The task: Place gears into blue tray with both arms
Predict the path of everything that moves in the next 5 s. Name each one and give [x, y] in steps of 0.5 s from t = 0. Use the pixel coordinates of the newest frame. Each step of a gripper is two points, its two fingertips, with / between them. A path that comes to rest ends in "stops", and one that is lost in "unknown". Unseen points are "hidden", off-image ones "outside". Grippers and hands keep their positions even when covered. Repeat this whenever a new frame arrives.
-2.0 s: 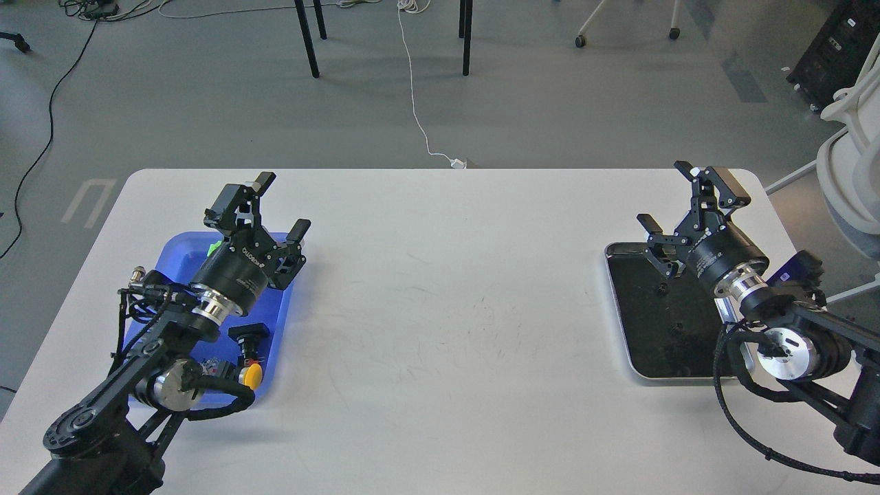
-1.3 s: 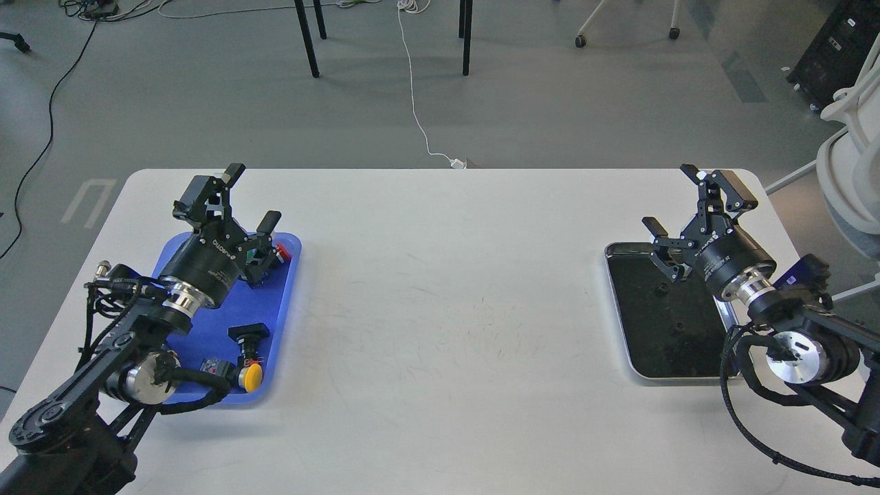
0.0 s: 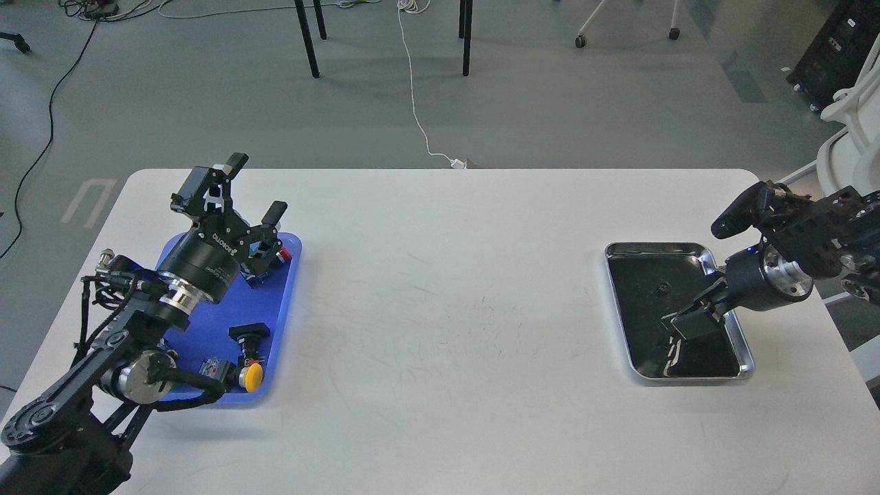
small black gear: hidden hidden [679, 327] [679, 327] [678, 327] [670, 317] [570, 275] [457, 319] [454, 318] [454, 319] hidden
robot's left gripper: [241, 158]/[280, 202] [247, 156]/[286, 200] [245, 156]/[283, 200] [244, 156]/[282, 200] [245, 157]/[283, 201] [243, 158]/[281, 202] [236, 154]/[274, 199] [228, 149]/[267, 194] stops
robot's right gripper: [668, 322]/[699, 288] [673, 329]/[694, 301] [664, 334]/[681, 309] [665, 340]/[680, 318] [669, 333]/[673, 328] [664, 329]/[667, 324] [568, 271]/[572, 265] [448, 321]/[451, 316] [448, 312]/[451, 307] [449, 326]/[459, 308] [435, 329]/[460, 291]

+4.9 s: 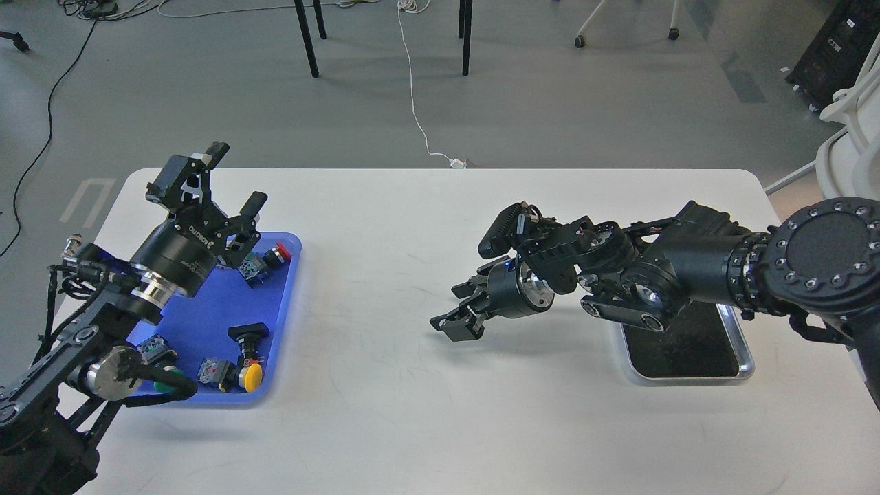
small black gear: hidden [454, 319] [454, 319] [454, 319] [454, 319] [454, 319] [442, 307] [376, 232] [243, 263] [191, 299] [187, 311]
robot's left gripper: [222, 147]/[260, 193] [219, 145]/[257, 191] [266, 138]/[288, 182] [450, 273]/[419, 250] [470, 321]/[449, 276] [465, 342]/[454, 310] [458, 327]/[455, 321] [421, 240]/[418, 233] [215, 261]/[210, 255] [191, 297]/[183, 290] [202, 315]/[181, 297]
robot's right gripper: [438, 330]/[462, 293] [454, 229]/[489, 221] [620, 128]/[598, 176] [682, 158]/[640, 204] [701, 168]/[655, 212] stops

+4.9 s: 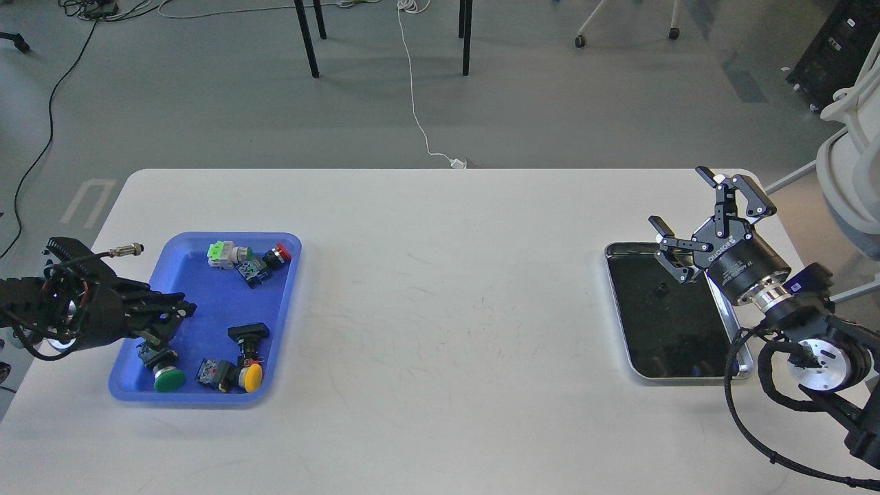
robot's left gripper: [196, 313]/[180, 298] [212, 271]/[175, 249] [278, 105]/[272, 143] [261, 122]/[291, 172] [249, 123]/[288, 173] [248, 123]/[287, 174] [250, 128]/[289, 178] stops
robot's right gripper: [699, 169]/[655, 215] [699, 170]/[655, 215] [684, 171]/[645, 218] [636, 163]/[632, 206] [652, 236]/[694, 220] [650, 274]/[682, 241] [657, 289]/[684, 262] [654, 295]/[676, 273] [654, 299]/[667, 286] [655, 297]/[662, 290] [647, 288]/[654, 281]

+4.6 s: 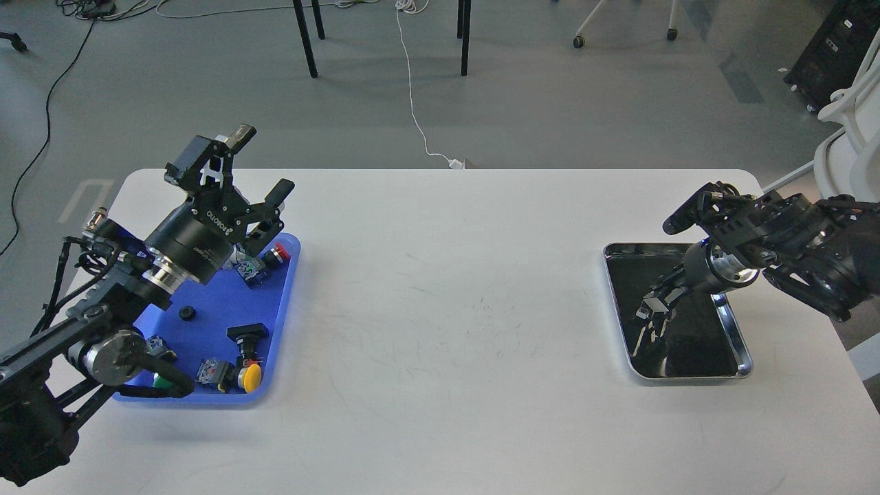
small black gear: [656, 293] hidden hidden hidden hidden [441, 322] stops
robot's left gripper: [248, 131]/[287, 181] [248, 131]/[287, 181] [249, 131]/[288, 181] [228, 137]/[270, 186] [216, 141]/[258, 189] [216, 141]/[258, 190] [239, 150]/[273, 197] [389, 238]/[361, 232] [446, 323]/[427, 284] [447, 329]/[434, 303] [448, 335]/[437, 312]
robot's right gripper: [653, 296]/[660, 290] [651, 282]/[658, 275] [593, 240]/[600, 233] [445, 303]/[451, 294] [441, 324]/[449, 313] [425, 328]/[450, 299] [483, 170]/[511, 189] [658, 142]/[619, 190] [680, 164]/[640, 210] stops

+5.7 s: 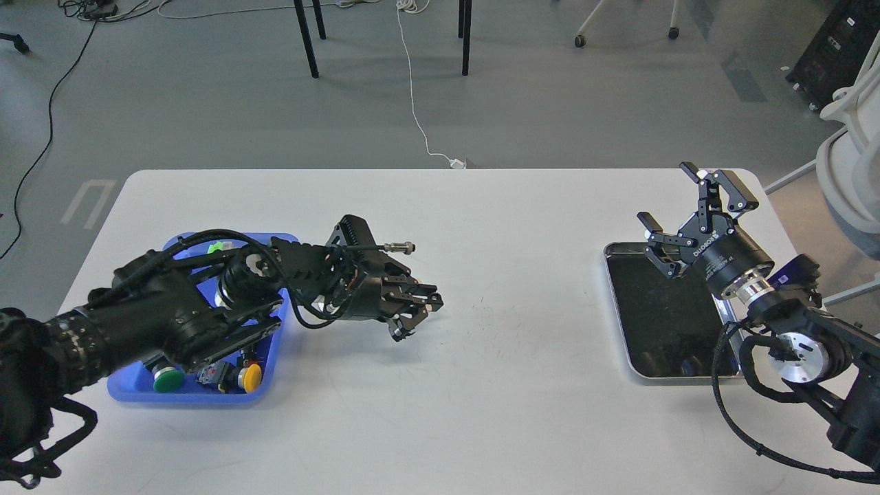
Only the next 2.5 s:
small black gear: [435, 300] [257, 256] [224, 291] [230, 307] stops
robot's left gripper: [442, 308]/[440, 303] [262, 256]/[258, 251] [228, 291]/[223, 286] [242, 315]/[213, 287] [295, 190]/[259, 182] [271, 148]/[296, 192]

